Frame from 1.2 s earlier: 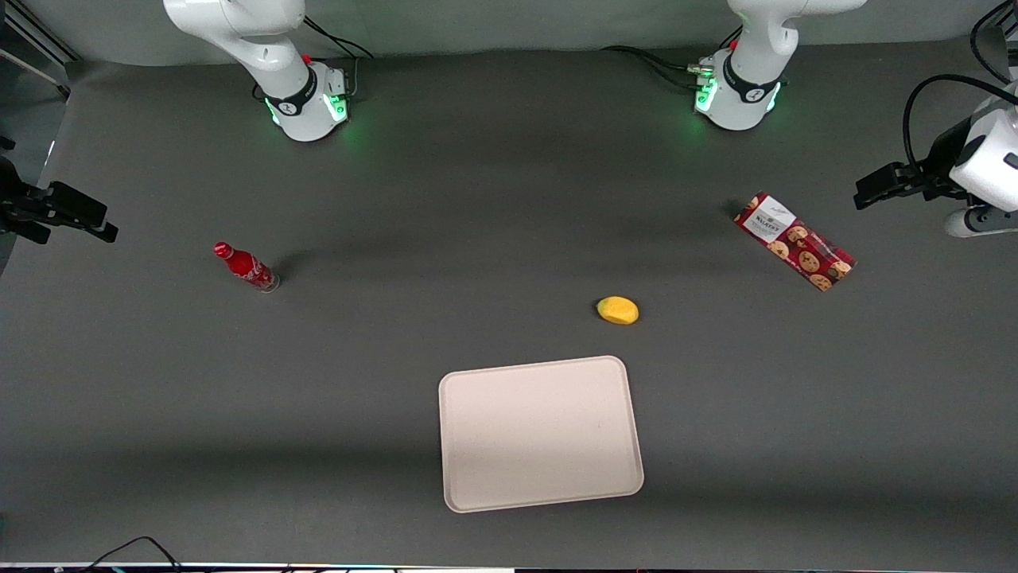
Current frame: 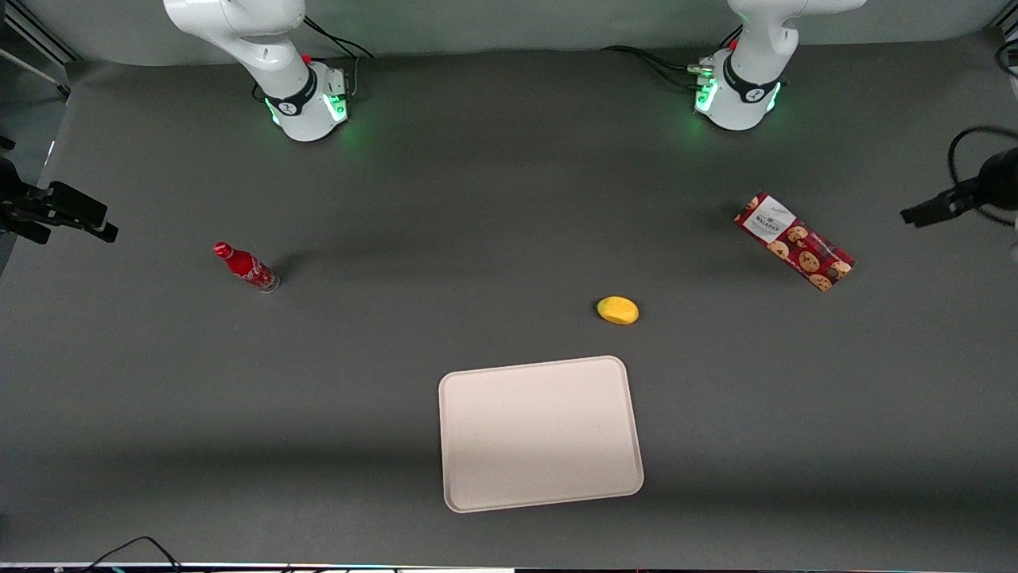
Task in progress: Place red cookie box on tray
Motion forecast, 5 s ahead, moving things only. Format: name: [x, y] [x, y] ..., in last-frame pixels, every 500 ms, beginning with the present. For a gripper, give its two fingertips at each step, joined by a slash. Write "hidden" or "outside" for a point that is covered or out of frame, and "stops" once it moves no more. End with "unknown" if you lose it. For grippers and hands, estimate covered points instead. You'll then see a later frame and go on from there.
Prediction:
red cookie box: [794, 242] [794, 242] [794, 242] [791, 244] [798, 245] [810, 251] [754, 300] [672, 361] [644, 389] [627, 412] [623, 423]
gripper: [906, 214]/[959, 189] [828, 254]/[863, 224] [795, 253]/[825, 226] [791, 260]/[805, 248] [797, 257]/[803, 252] [817, 267]/[826, 262] [758, 322]/[768, 318] [669, 382]/[679, 381] [624, 404]/[633, 404] [630, 434]/[639, 433] [620, 439]/[639, 438]

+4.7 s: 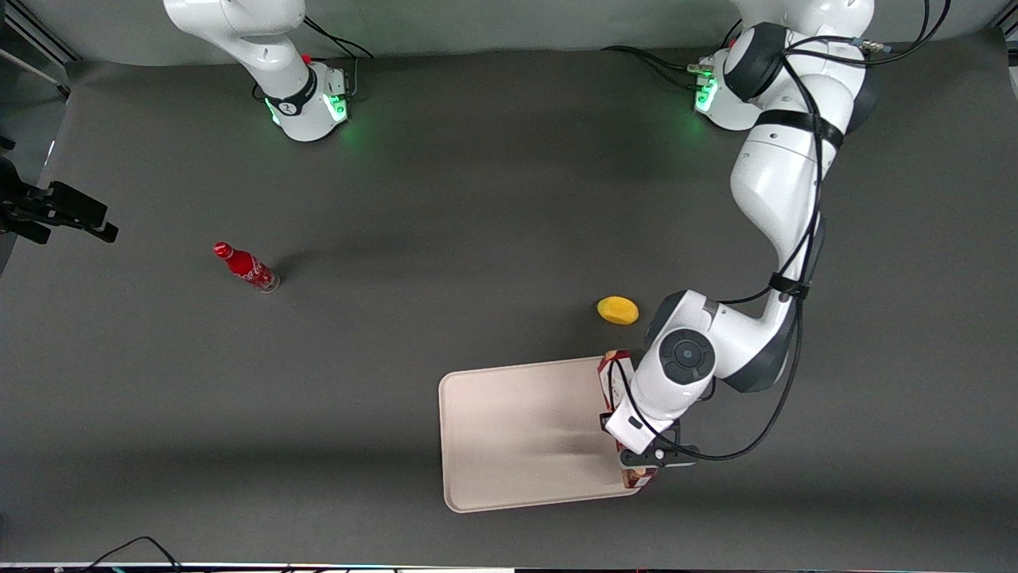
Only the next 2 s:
gripper: [623, 435]/[632, 435] [619, 440]/[652, 439] [656, 427]/[706, 415] [765, 341]/[827, 332] [840, 249]/[906, 242]

